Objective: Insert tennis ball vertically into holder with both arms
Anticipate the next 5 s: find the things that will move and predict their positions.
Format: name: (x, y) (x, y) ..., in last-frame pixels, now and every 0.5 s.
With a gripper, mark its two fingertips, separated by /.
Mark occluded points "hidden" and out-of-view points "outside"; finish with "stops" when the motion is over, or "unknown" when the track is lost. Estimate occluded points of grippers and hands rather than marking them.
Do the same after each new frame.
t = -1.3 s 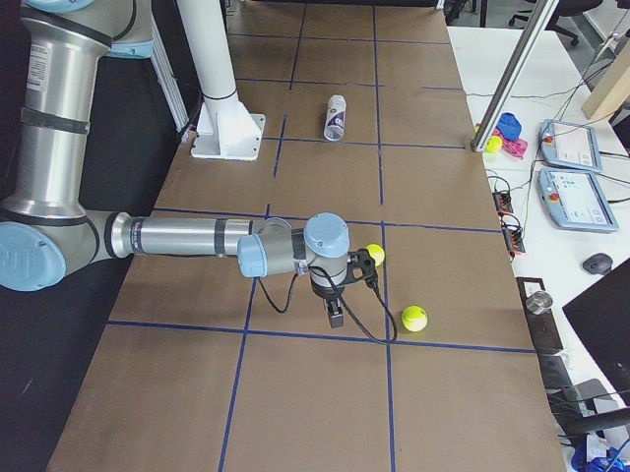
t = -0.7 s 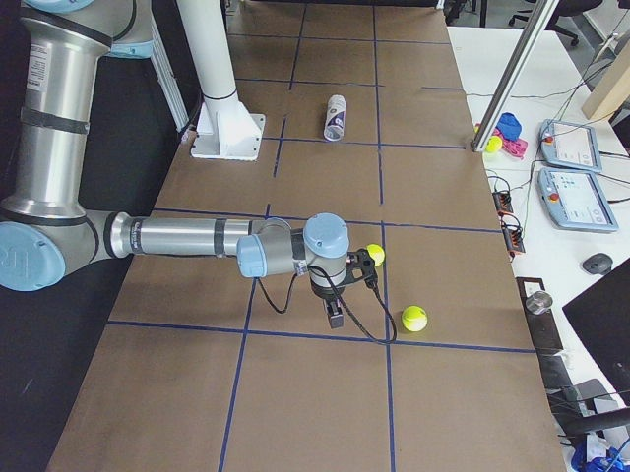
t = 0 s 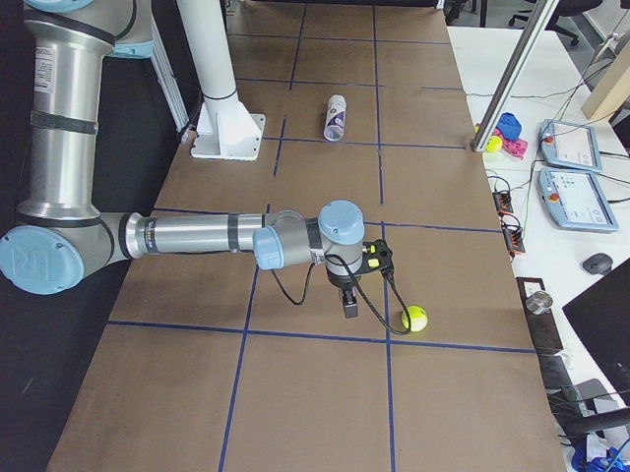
robot's left gripper: outside outside/(378, 3) (395, 25)/(380, 32) (387, 62)/(367, 68) (368, 88)/(346, 94) (355, 101)/(333, 105) (347, 113)/(326, 117) (346, 120)/(325, 123) (345, 124)/(324, 127) (344, 129)/(324, 133) (344, 131)/(325, 134)

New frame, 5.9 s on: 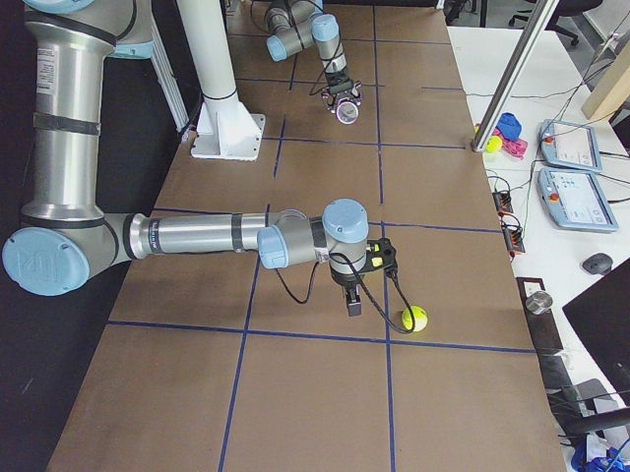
tennis ball can: (345, 107) (348, 102) (351, 97) (354, 93) (361, 103) (363, 109) (361, 112) stops
robot's left gripper: (357, 113)/(339, 118) (364, 101)/(345, 108) (364, 91)/(345, 97) (367, 77)/(348, 82) (375, 87)/(358, 92) (375, 96)/(358, 100) (371, 101)/(355, 105) stops
robot's right gripper: (346, 278)/(353, 310) (346, 278)/(353, 310) (346, 278)/(353, 310) (346, 277)/(353, 309) (347, 276)/(354, 308) (349, 275)/(356, 306) (349, 274)/(357, 306) (353, 270)/(361, 301) (365, 245)/(377, 274) (371, 235)/(384, 260) (369, 234)/(384, 257)

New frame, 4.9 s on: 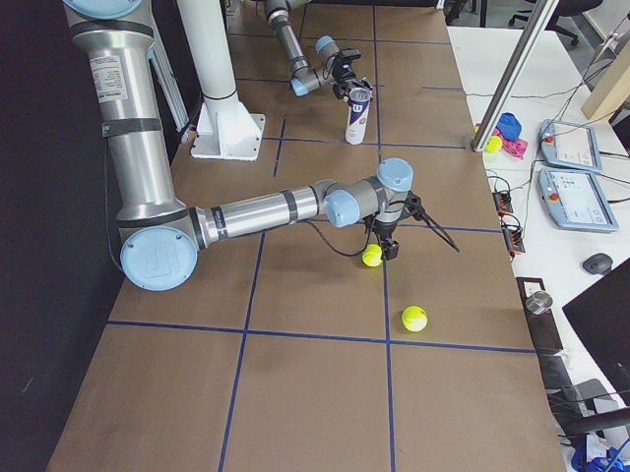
yellow tennis ball: (373, 256) (373, 256) (373, 256) (373, 256) (375, 249) (381, 224) (383, 174) (381, 118) (370, 92) (362, 74) (361, 81)
robot's right gripper: (369, 234)/(383, 257) (369, 237)/(384, 259) (365, 243)/(380, 264) (364, 245)/(379, 265) (370, 248)/(381, 262) (376, 226)/(386, 240) (388, 168)/(393, 183) (382, 103)/(383, 117) (372, 67)/(370, 80) (364, 71)/(362, 82) (363, 79)/(361, 89)

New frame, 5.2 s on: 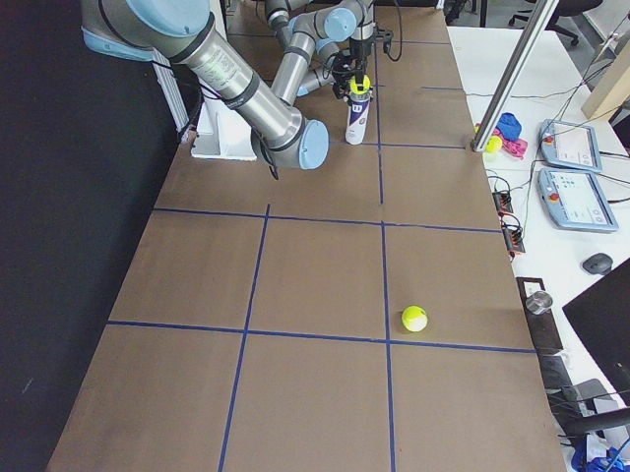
yellow tennis ball: (360, 85) (359, 105) (357, 125) hidden hidden hidden hidden (356, 132) stops
yellow tennis ball: (414, 319) (414, 319) (414, 319) (414, 319) (414, 319) (414, 319) (414, 319) (414, 319) (414, 319) (414, 319) (418, 298)
robot's right gripper: (363, 78)/(360, 90) (363, 75)/(360, 90) (372, 80)/(372, 96) (387, 99)/(390, 117) (399, 131)/(407, 150) (404, 179)/(418, 199) (419, 233)/(438, 256) (415, 281)/(436, 304) (406, 299)/(426, 323) (400, 308)/(421, 331) (401, 311)/(421, 332)

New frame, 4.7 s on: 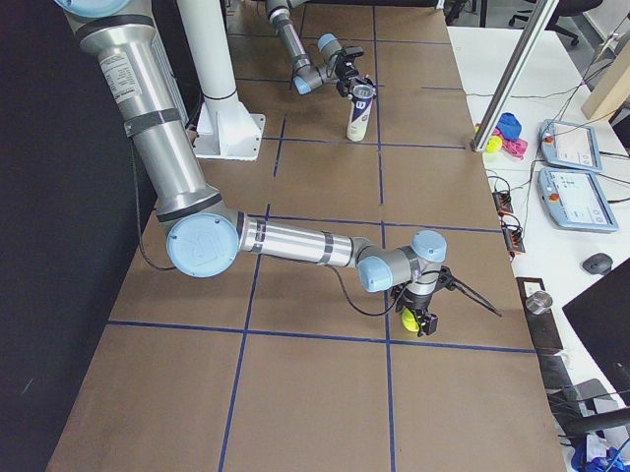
yellow tennis ball: (414, 319) (420, 283) (425, 247) (420, 201) (389, 133) (367, 82) (364, 73) (362, 89) (361, 107) (359, 120) (359, 120)
robot's right gripper: (399, 311)/(420, 333) (409, 309)/(423, 324) (422, 265)/(435, 281) (409, 188)/(417, 204) (376, 114)/(379, 128) (364, 76)/(364, 88) (361, 71)/(361, 82) (361, 76)/(361, 86) (360, 77)/(360, 88) (359, 73)/(360, 88) (370, 79)/(372, 95)

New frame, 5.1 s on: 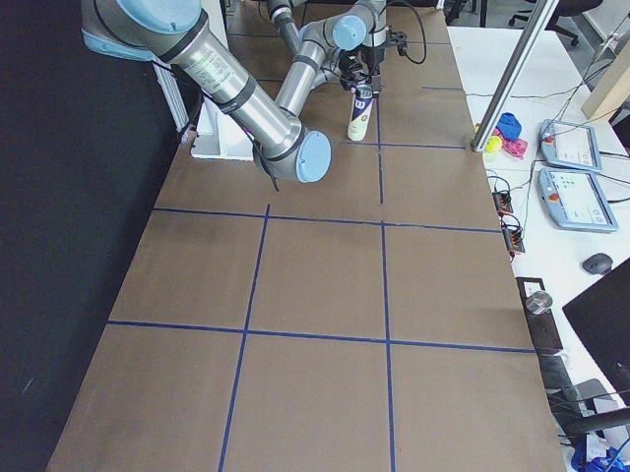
robot's left gripper: (380, 91)/(361, 96) (386, 76)/(367, 81) (406, 62)/(389, 72) (428, 40)/(414, 52) (431, 24)/(421, 37) (415, 9)/(407, 21) (390, 0)/(386, 10) outside/(365, 3) outside/(357, 2) outside/(351, 3) outside/(350, 3)
robot's right gripper: (372, 82)/(375, 97) (394, 109)/(403, 127) (411, 162)/(426, 183) (404, 214)/(423, 240) (366, 271)/(379, 304) (354, 282)/(363, 316) (355, 283)/(366, 317) (355, 284)/(365, 319) stops

